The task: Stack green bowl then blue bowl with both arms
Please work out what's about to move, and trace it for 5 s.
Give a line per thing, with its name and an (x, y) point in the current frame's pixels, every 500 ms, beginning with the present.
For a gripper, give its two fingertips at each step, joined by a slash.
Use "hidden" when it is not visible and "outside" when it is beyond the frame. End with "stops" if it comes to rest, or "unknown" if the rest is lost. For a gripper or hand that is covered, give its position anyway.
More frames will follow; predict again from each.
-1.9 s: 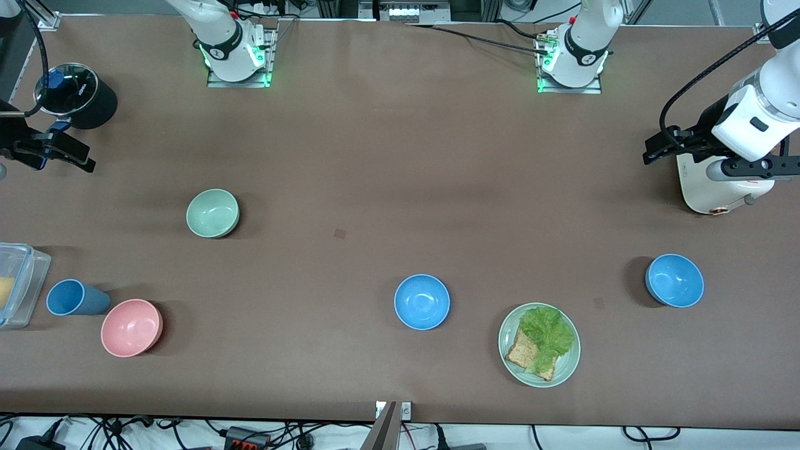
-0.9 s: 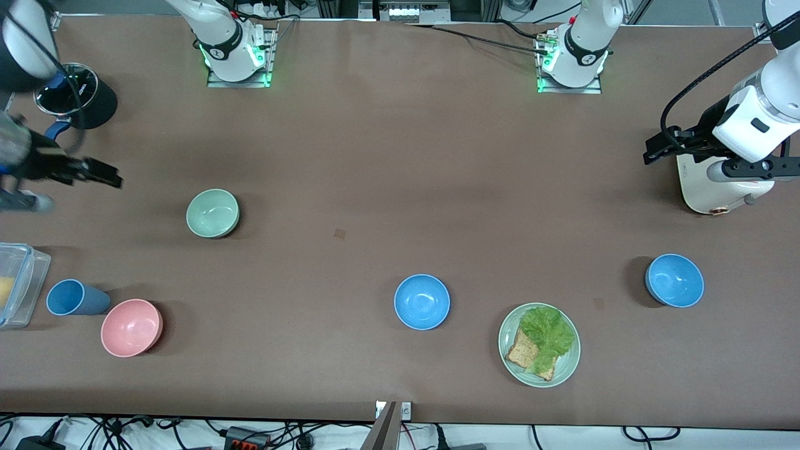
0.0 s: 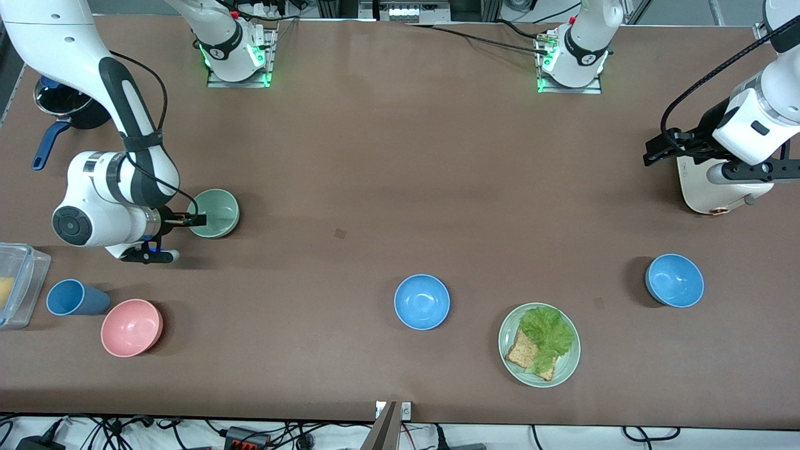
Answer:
green bowl: (212, 214) (212, 214) (225, 214) (324, 200) (348, 198) (372, 197) (392, 195) stops
robot's left gripper: (646, 162)/(692, 160) (647, 162)/(692, 160) (647, 162)/(692, 160) (646, 163)/(692, 162) (646, 164)/(692, 162) (647, 164)/(692, 162) (644, 168)/(688, 166) (671, 213)/(708, 207) (669, 237)/(704, 233) (671, 250)/(707, 249) (674, 264)/(709, 267)
robot's right gripper: (172, 217)/(203, 218) (188, 214)/(200, 214) (201, 213)/(203, 213) (298, 203)/(300, 202) (361, 190)/(362, 190) (359, 196)/(377, 196) (256, 219)/(297, 223) (181, 236)/(224, 243) (74, 235)/(119, 243) (19, 210)/(68, 213) (22, 195)/(71, 199)

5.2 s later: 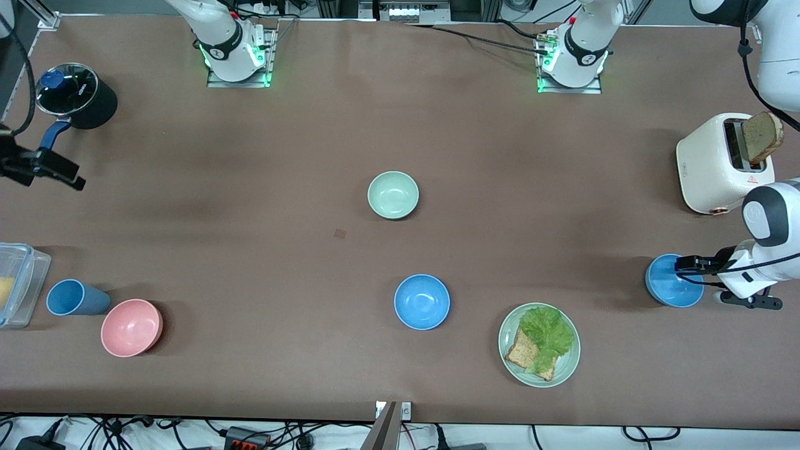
blue bowl: (674, 280) (674, 280) (674, 280) (668, 270) (648, 257) (628, 244) (608, 230) (521, 215) (450, 208) (408, 206) (398, 197)
robot's left gripper: (677, 267)/(711, 271) (689, 272)/(711, 275) (683, 274)/(700, 276) (689, 275)/(692, 276) (688, 275)/(689, 276) (675, 264)/(677, 264) (635, 239)/(637, 240) (544, 212)/(546, 212) (467, 199)/(469, 199) (430, 196)/(432, 195) (419, 187)/(421, 186)
robot's right gripper: (33, 182)/(80, 186) (42, 171)/(90, 175) stops

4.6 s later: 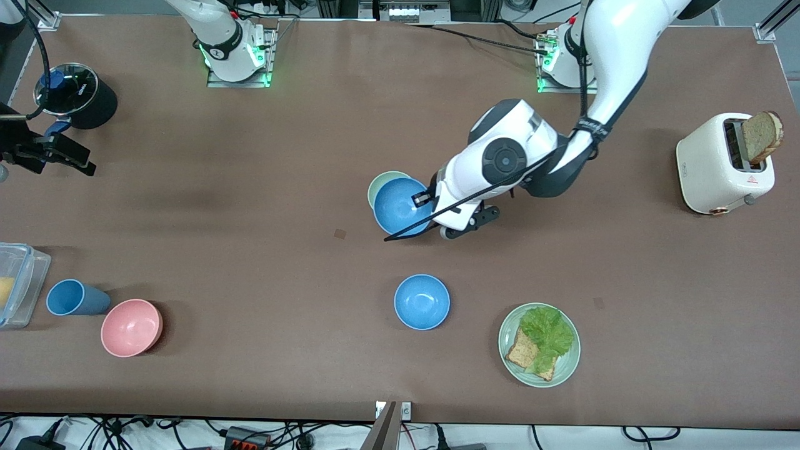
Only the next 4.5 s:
blue bowl: (404, 207) (396, 195) (386, 184) (392, 191) stops
robot's left gripper: (426, 196)/(427, 195) (417, 183)/(418, 182) (407, 173)/(409, 172) (407, 177)/(413, 174) (436, 191)/(444, 186) (477, 201)/(491, 196) (512, 214)/(535, 210) (566, 214)/(607, 213) (648, 194)/(693, 189) (654, 185)/(700, 182)

